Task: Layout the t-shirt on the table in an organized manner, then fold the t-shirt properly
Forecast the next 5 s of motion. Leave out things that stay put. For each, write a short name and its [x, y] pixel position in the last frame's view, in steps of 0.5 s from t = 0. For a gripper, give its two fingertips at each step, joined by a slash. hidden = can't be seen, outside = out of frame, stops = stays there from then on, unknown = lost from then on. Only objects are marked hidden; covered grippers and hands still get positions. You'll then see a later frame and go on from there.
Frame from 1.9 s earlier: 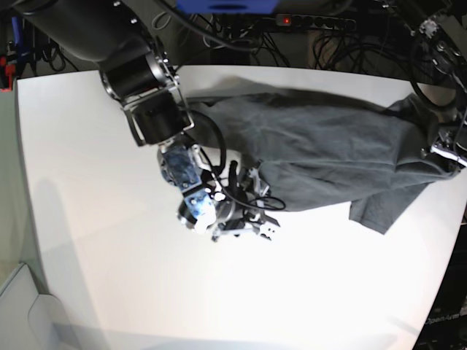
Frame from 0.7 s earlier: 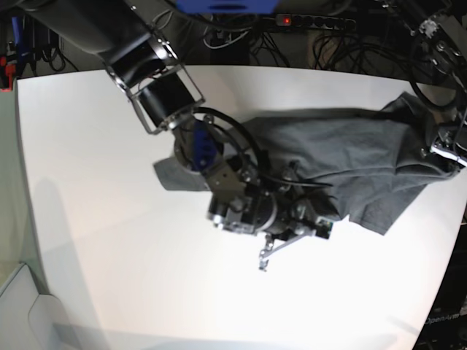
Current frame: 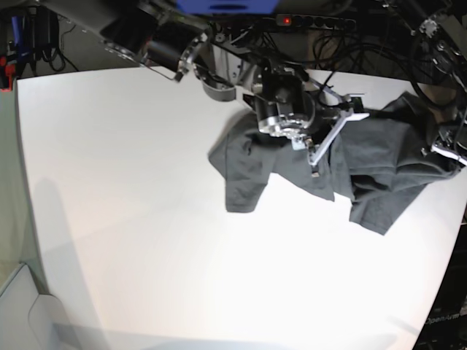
dark grey t-shirt: [339, 157] [339, 157] [339, 155] [331, 152] [317, 147] [317, 146] [320, 146] [323, 146] [318, 155] [313, 165] [311, 176]
robot's left gripper: [453, 165]/[450, 166] [454, 165]/[452, 165] [454, 164]/[452, 165] [454, 166]/[452, 166] [455, 170]/[452, 171] [453, 163]/[451, 164] [450, 161]/[448, 162] [449, 161]/[447, 162] [448, 161]/[446, 162] [443, 160]/[441, 161] [443, 161]/[440, 162]
robot's right gripper: [321, 118]/[322, 128] [307, 163]/[308, 181] [285, 150]/[284, 165] [267, 146]/[265, 162] [256, 170]/[256, 187] [283, 151]/[285, 175] [278, 181]/[277, 210] [280, 162]/[278, 190] [284, 161]/[284, 163] [254, 211]/[254, 212] [172, 281]/[172, 282]

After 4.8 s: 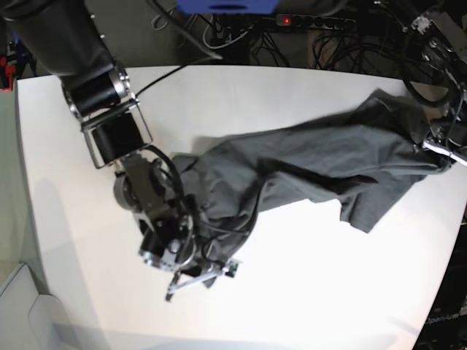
dark grey t-shirt: [310, 171] [312, 183] [313, 194] [313, 201] [329, 201] [335, 203] stops
robot's left gripper: [443, 161]/[441, 162] [443, 161]/[440, 162] [443, 161]/[441, 162] [445, 161]/[443, 162] outside outside outside outside outside stops
robot's right gripper: [206, 252]/[205, 253] [147, 306]/[146, 307] [188, 260]/[180, 272] [198, 204]/[186, 224] [208, 215]/[195, 235] [232, 198]/[219, 219] [252, 176]/[245, 194] [230, 191]/[224, 203] [227, 189]/[218, 206] [226, 187]/[224, 192] [196, 164]/[194, 169]

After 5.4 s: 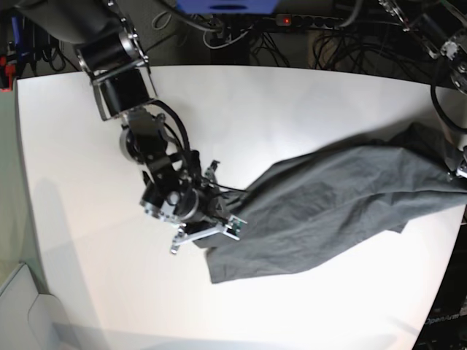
dark grey t-shirt: [335, 202] [335, 201] [331, 200] [321, 188] [315, 182] [314, 182] [314, 183] [315, 185] [313, 185] [300, 172] [290, 162]
robot's left gripper: outside outside outside outside outside outside outside outside outside [466, 196]/[463, 197] [465, 199]/[463, 200]
robot's right gripper: [215, 208]/[209, 219] [237, 197]/[237, 198] [227, 178]/[226, 179] [226, 140]/[226, 141] [188, 178]/[184, 190] [191, 151]/[185, 175] [191, 157]/[184, 180] [190, 172]/[189, 174] [166, 175]/[165, 177] [175, 89]/[175, 91] [189, 35]/[189, 37]

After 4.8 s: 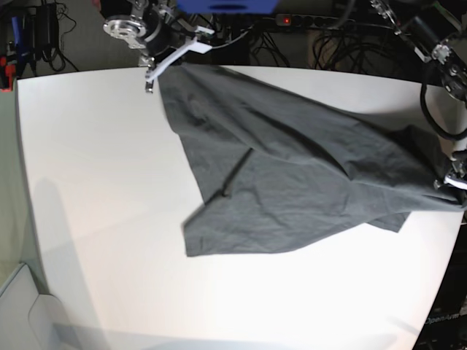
dark grey t-shirt: [292, 165] [288, 159] [287, 157] [274, 161] [258, 166] [242, 169] [235, 167] [236, 167] stops
robot's left gripper: [465, 199]/[463, 200] [466, 201]/[464, 202] [465, 201]/[463, 201] [462, 195]/[460, 196] [461, 182]/[459, 183] [413, 173]/[410, 174] [394, 145]/[391, 145] [404, 132]/[375, 126] [431, 200]/[406, 209] [370, 196]/[369, 197] [379, 201]/[378, 201]
robot's right gripper: [178, 60]/[178, 62] [177, 50]/[177, 52] [141, 107]/[140, 115] [202, 161]/[201, 164] [180, 167]/[179, 169] [116, 163]/[115, 165] [110, 165]/[109, 167] [113, 164]/[112, 166] [116, 163]/[115, 165] stops

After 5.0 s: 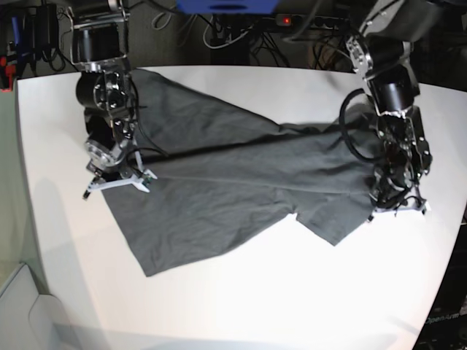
dark grey t-shirt: [239, 169] [245, 171] [246, 171] [246, 171] [245, 169] [241, 168] [250, 167] [256, 168] [248, 163] [242, 161] [243, 162]
robot's left gripper: [379, 201]/[378, 201] [391, 246]/[390, 246] [394, 214]/[394, 214] [425, 158]/[425, 158] [429, 211]/[429, 211] [399, 224]/[399, 224] [404, 180]/[404, 180] [402, 194]/[402, 194] [404, 232]/[404, 233] [397, 245]/[397, 245] [419, 138]/[405, 160]
robot's right gripper: [117, 163]/[116, 165] [116, 164]/[115, 166] [117, 164]/[115, 166] [120, 163]/[119, 165] [118, 154]/[117, 156] [150, 158]/[149, 160] [224, 123]/[223, 125] [238, 117]/[237, 119] [222, 79]/[221, 82] [185, 94]/[185, 97] [194, 132]/[192, 140]

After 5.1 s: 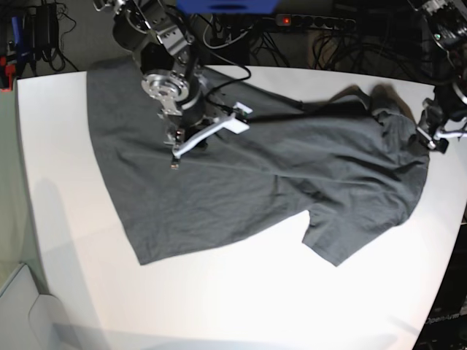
dark grey t-shirt: [243, 162] [243, 162] [243, 162] [240, 162] [238, 163] [240, 166] [238, 171] [238, 177] stops
robot's left gripper: [426, 129]/[414, 152] [415, 111]/[407, 136] [400, 126]/[397, 132] [401, 199]/[401, 200] [389, 208]/[388, 210] [400, 231]/[399, 232] [393, 280]/[393, 281] [400, 248]/[375, 275] [399, 180]/[374, 202] [391, 155]/[370, 179] [364, 174]/[360, 178]
robot's right gripper: [202, 134]/[199, 146] [210, 139]/[205, 152] [199, 139]/[195, 152] [198, 139]/[194, 153] [216, 137]/[211, 151] [233, 128]/[229, 142] [223, 125]/[219, 138] [215, 134]/[210, 146] [215, 137]/[210, 149] stops

